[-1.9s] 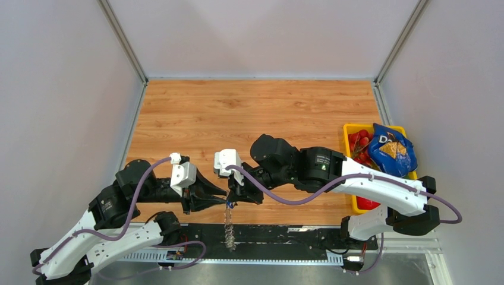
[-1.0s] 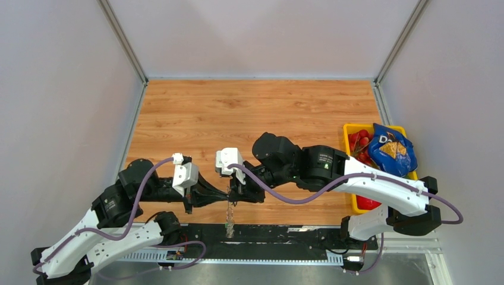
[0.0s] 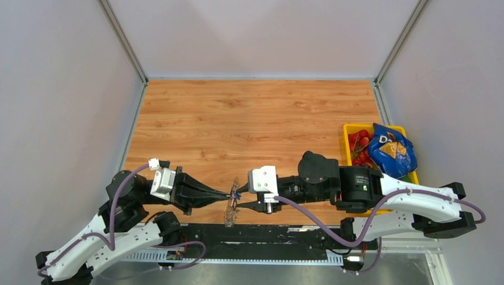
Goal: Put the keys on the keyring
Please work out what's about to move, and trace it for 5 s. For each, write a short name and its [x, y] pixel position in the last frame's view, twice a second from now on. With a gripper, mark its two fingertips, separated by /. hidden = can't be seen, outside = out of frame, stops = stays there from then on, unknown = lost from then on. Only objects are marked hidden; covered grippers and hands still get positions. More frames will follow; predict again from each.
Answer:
large metal keyring with tagged keys: [232, 202] [226, 206] [223, 210] [220, 204] [214, 202] [211, 205] [213, 204] [218, 200] [221, 201] [229, 212] [233, 213]
robot's left gripper: [229, 196]/[229, 196] [223, 198]/[223, 198] [219, 195]/[219, 195] [214, 191]/[214, 191] [206, 189]/[206, 189] [207, 188]/[207, 188] [207, 188]/[207, 188] [208, 187]/[208, 187] [211, 187]/[211, 190] [216, 189]/[215, 198] [223, 196]/[222, 206]
robot's right gripper: [237, 204]/[236, 191] [228, 203]/[228, 193] [223, 199]/[223, 191] [221, 195]/[222, 186] [219, 192]/[221, 182] [215, 197]/[216, 187] [212, 195]/[213, 186] [212, 189]/[212, 189] [216, 189]/[216, 189] [230, 199]/[230, 199] [234, 201]/[234, 201]

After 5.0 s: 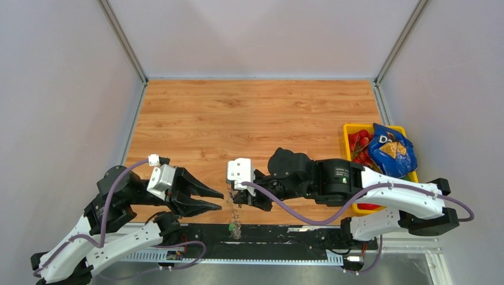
large metal keyring with tagged keys: [233, 213] [234, 213] [228, 205] [227, 207] [227, 207] [226, 205] [226, 206] [224, 203] [223, 208] [225, 209] [224, 201]
robot's left gripper: [223, 196]/[222, 206] [226, 190]/[225, 201] [223, 187]/[223, 197] [223, 192]/[223, 192] [225, 195]/[225, 195] [223, 192]/[223, 192] [223, 190]/[223, 190] [221, 190]/[221, 190] [220, 191]/[220, 191] [220, 189]/[220, 189] [219, 186]/[219, 186]
robot's right gripper: [234, 200]/[234, 200] [231, 198]/[231, 198] [225, 194]/[225, 194] [225, 194]/[225, 194] [228, 196]/[229, 188] [235, 198]/[235, 185] [230, 202]/[230, 194] [228, 193]/[228, 193] [225, 197]/[225, 197] [224, 201]/[224, 201] [226, 208]/[226, 196]

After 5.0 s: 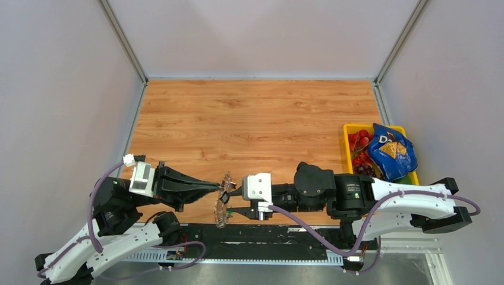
large metal keyring with tagged keys: [224, 201] [222, 189] [225, 174] [217, 164] [218, 162] [219, 161] [216, 165] [211, 171] [221, 182] [234, 200] [228, 212]
robot's left gripper: [219, 185]/[219, 185] [220, 168]/[220, 168] [218, 153]/[218, 153] [211, 142]/[211, 142] [211, 141]/[211, 141] [207, 143]/[207, 143] [204, 143]/[204, 143] [208, 143]/[208, 143] [214, 161]/[214, 161] [226, 180]/[226, 180] [229, 194]/[229, 194]
robot's right gripper: [227, 208]/[227, 195] [245, 203]/[249, 182] [244, 207]/[250, 184] [221, 199]/[232, 177] [212, 183]/[227, 163] [213, 168]/[230, 151] [226, 178]/[239, 159] [239, 203]/[246, 179] [251, 206]/[256, 178] [255, 211]/[258, 182] [251, 213]/[254, 181]

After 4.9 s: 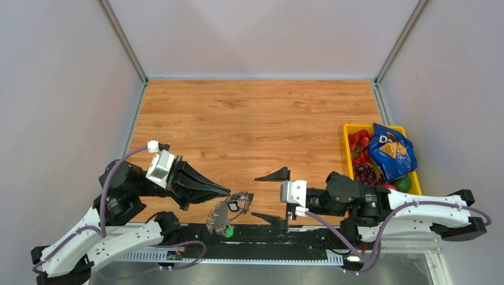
large metal keyring with tagged keys: [228, 212] [225, 216] [234, 215] [217, 220] [226, 216] [240, 213] [242, 210] [246, 209] [249, 207] [249, 205] [247, 196]
robot's left gripper: [230, 192]/[230, 192] [228, 201]/[228, 201] [225, 204]/[225, 204] [219, 206]/[219, 206] [218, 205]/[218, 205] [210, 189]/[208, 198] [218, 177]/[217, 201] [233, 191]/[230, 214] [234, 199]/[233, 209] [234, 204]/[234, 204] [231, 197]/[231, 197]
robot's right gripper: [252, 213]/[254, 180] [246, 224]/[244, 191] [235, 227]/[232, 195] [230, 223]/[228, 213] [227, 216]/[227, 216] [241, 214]/[241, 214] [243, 212]/[243, 212] [250, 212]/[250, 212] [249, 212]/[249, 212] [251, 210]/[251, 209] [263, 208]/[263, 188]

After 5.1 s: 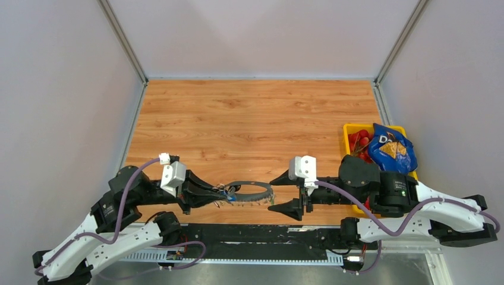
large metal keyring with tagged keys: [247, 193] [244, 193] [239, 199] [234, 190] [252, 152] [262, 147] [257, 154] stops
robot's left gripper: [227, 194]/[227, 194] [224, 193]/[224, 193] [220, 199]/[220, 199] [215, 180]/[216, 198] [203, 161]/[211, 180] [204, 155]/[216, 169] [207, 157]/[219, 171] [208, 158]/[221, 172] [206, 158]/[219, 171] [204, 156]/[220, 171] [199, 151]/[219, 166]
robot's right gripper: [268, 207]/[269, 185] [254, 206]/[255, 186] [246, 203]/[246, 201] [243, 196]/[243, 194] [258, 162]/[258, 161] [266, 155]/[267, 155] [258, 162]/[258, 161] [257, 160]/[258, 160] [260, 152]/[270, 154] [278, 135]/[298, 137] [298, 130]/[321, 132]

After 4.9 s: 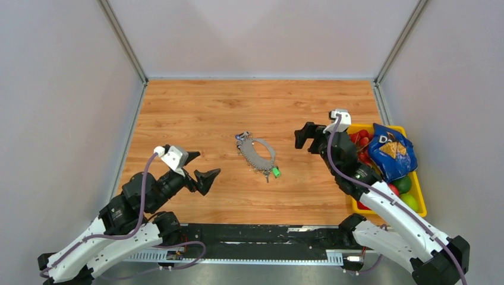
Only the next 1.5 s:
robot's left gripper: [200, 153]/[220, 168] [200, 137]/[223, 149] [214, 127]/[238, 138] [202, 117]/[226, 123]
robot's right gripper: [296, 131]/[319, 133] [301, 123]/[326, 126] [269, 118]/[295, 114] [272, 116]/[298, 113]

